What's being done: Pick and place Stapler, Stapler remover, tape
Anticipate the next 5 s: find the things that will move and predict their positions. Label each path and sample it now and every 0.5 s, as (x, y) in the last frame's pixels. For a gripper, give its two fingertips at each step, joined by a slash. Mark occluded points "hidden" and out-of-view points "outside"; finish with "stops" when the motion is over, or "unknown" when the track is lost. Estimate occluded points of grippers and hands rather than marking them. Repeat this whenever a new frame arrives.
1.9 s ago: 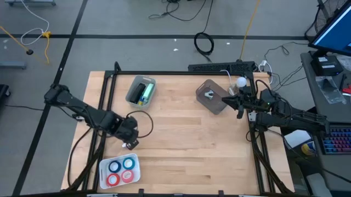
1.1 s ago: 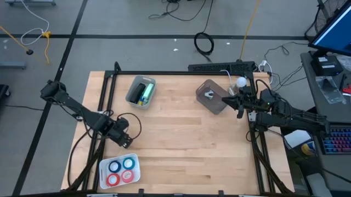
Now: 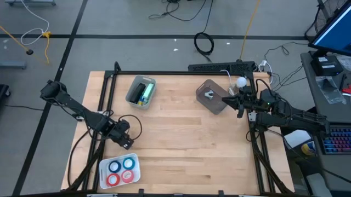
robot's left gripper: (125, 141)/(126, 141) (125, 141)/(126, 141) (123, 141)/(126, 142) (122, 139)/(126, 141) (126, 140)/(127, 140) (129, 138)/(129, 138) (142, 135)/(142, 135) (161, 117)/(161, 117) (162, 108)/(162, 108) (169, 109)/(169, 109) (171, 108)/(171, 108)
robot's right gripper: (221, 99)/(221, 99) (221, 99)/(221, 99) (221, 99)/(221, 99) (221, 99)/(221, 99) (221, 99)/(221, 99) (221, 98)/(221, 98) (221, 99)/(221, 99) (212, 109)/(212, 108) (197, 114)/(195, 111) (183, 113)/(181, 109) (180, 112)/(178, 107)

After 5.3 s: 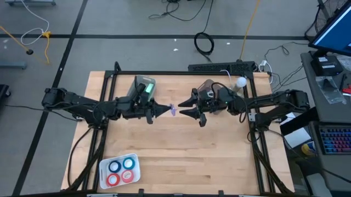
purple staple remover: (173, 110) (173, 109) (172, 109) (173, 109) (173, 109) (176, 106) (180, 102) (203, 96) hidden hidden hidden
robot's left gripper: (171, 108)/(171, 108) (171, 106)/(171, 106) (171, 106)/(171, 107) (171, 107)/(171, 107) (171, 107)/(171, 107) (171, 108)/(171, 108) (171, 112)/(171, 115) (170, 115)/(170, 117) stops
robot's right gripper: (180, 111)/(178, 106) (178, 109)/(177, 103) (174, 110)/(173, 105) (174, 109)/(173, 107) (173, 108)/(173, 108) (175, 108)/(175, 107) (179, 105)/(179, 104) (204, 96)/(204, 95) (212, 98)/(212, 98) (217, 102)/(217, 101) (215, 104)/(215, 103)

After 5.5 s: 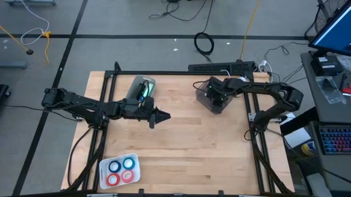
robot's left gripper: (170, 115)/(171, 117) (163, 113)/(162, 117) (146, 107)/(145, 111) (135, 108)/(134, 112) (136, 112)/(135, 116) (138, 109)/(138, 113) (137, 108)/(137, 112) (139, 109)/(139, 113) (137, 103)/(138, 107) (137, 109)/(137, 113) (137, 109)/(137, 113)
robot's right gripper: (215, 104)/(215, 101) (215, 96)/(217, 93) (222, 91)/(224, 89) (224, 93)/(226, 91) (231, 93)/(232, 91) (224, 99)/(225, 96) (233, 98)/(234, 96) (222, 100)/(222, 99) (222, 101)/(223, 99) (225, 99)/(226, 97) (225, 99)/(227, 97)

